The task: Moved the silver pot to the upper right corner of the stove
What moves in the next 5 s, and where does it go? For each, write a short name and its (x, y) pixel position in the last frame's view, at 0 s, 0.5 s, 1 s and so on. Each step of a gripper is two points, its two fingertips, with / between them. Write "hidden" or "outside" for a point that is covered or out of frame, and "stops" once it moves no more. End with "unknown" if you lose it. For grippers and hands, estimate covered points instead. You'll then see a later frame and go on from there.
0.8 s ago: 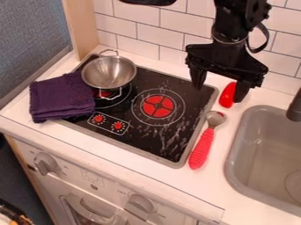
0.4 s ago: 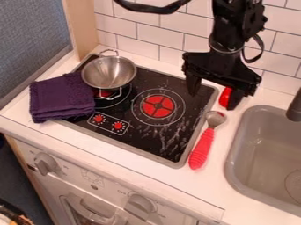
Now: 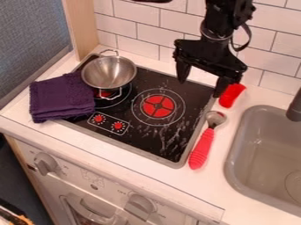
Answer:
silver pot: (109, 74) (109, 74) (109, 74) (109, 74) (108, 74) (108, 73) (120, 71) (152, 65) (183, 76) (192, 89) (189, 91)
black robot gripper: (182, 83)/(216, 97) (147, 73)/(180, 87) (120, 75)/(152, 87) (116, 84)/(145, 95) (120, 84)/(141, 93) (123, 81)/(135, 88) (139, 77)/(144, 83) (172, 72)/(177, 79) (202, 85)/(208, 92) (209, 98)/(215, 106) (204, 100)/(217, 110)

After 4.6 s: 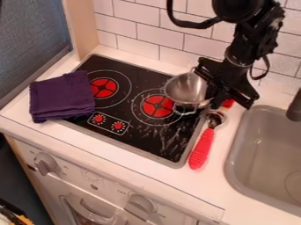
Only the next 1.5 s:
silver pot: (190, 91) (188, 91) (186, 91) (184, 91)
black robot gripper: (208, 101)/(214, 109) (203, 100)/(217, 110) (199, 99)/(220, 111) (194, 98)/(224, 113)

